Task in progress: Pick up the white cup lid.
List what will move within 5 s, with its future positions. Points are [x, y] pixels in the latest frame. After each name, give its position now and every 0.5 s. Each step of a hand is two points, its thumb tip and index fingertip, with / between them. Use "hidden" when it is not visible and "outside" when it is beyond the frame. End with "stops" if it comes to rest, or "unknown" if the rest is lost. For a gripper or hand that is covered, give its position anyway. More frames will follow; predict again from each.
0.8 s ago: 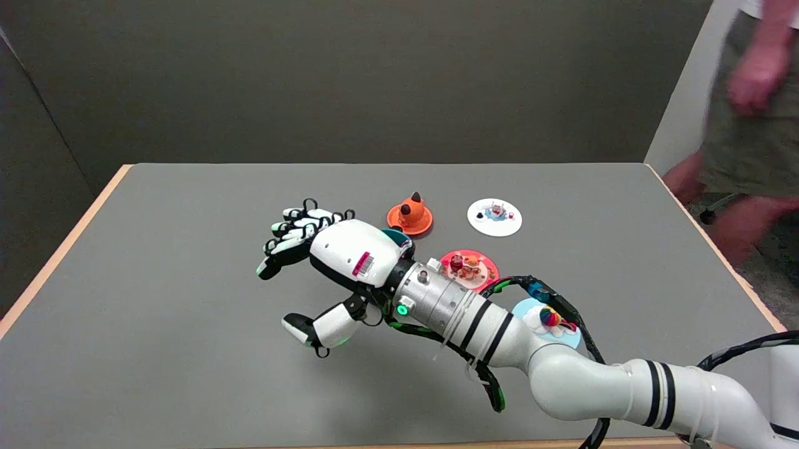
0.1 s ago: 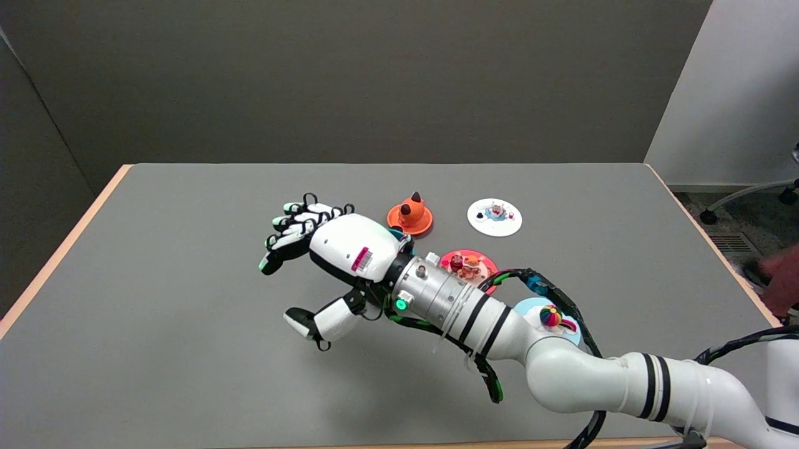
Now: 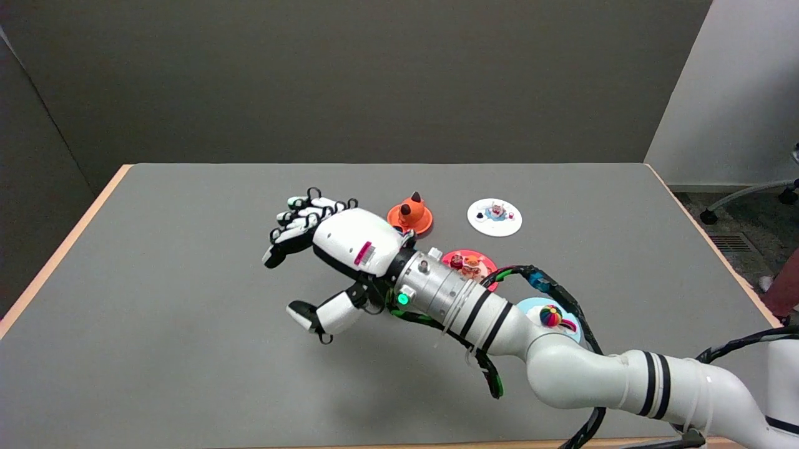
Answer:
five-fingered robot hand: [288, 307]/[266, 264] [316, 241]/[297, 191] [353, 165]/[347, 107] [403, 126]/[416, 96] [448, 130]/[459, 109] [474, 161]/[482, 143] [489, 190]/[496, 173] [492, 199]/[495, 181] [495, 209]/[495, 188] stops

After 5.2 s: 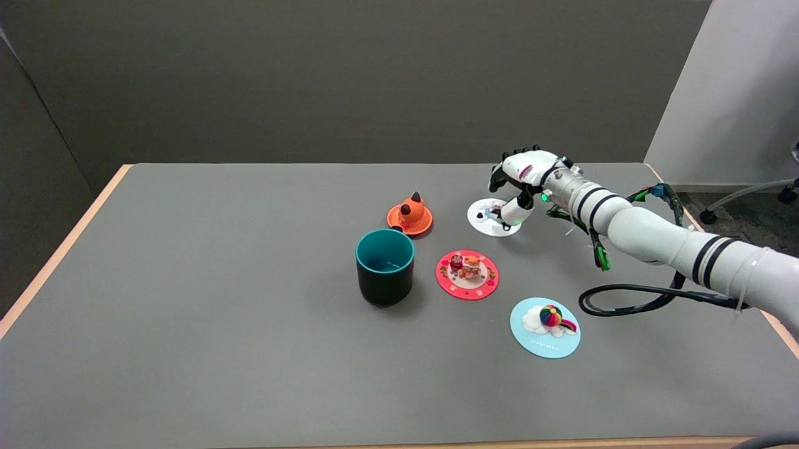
five-fingered robot hand: [492, 212]/[491, 190] [496, 216]/[494, 193] [499, 212]/[498, 201] [506, 203]/[504, 201] [501, 210]/[497, 193] [497, 214]/[492, 191] [493, 216]/[489, 194] [493, 220]/[491, 201] [494, 213]/[496, 203] [495, 211]/[498, 202] [495, 206]/[496, 197]

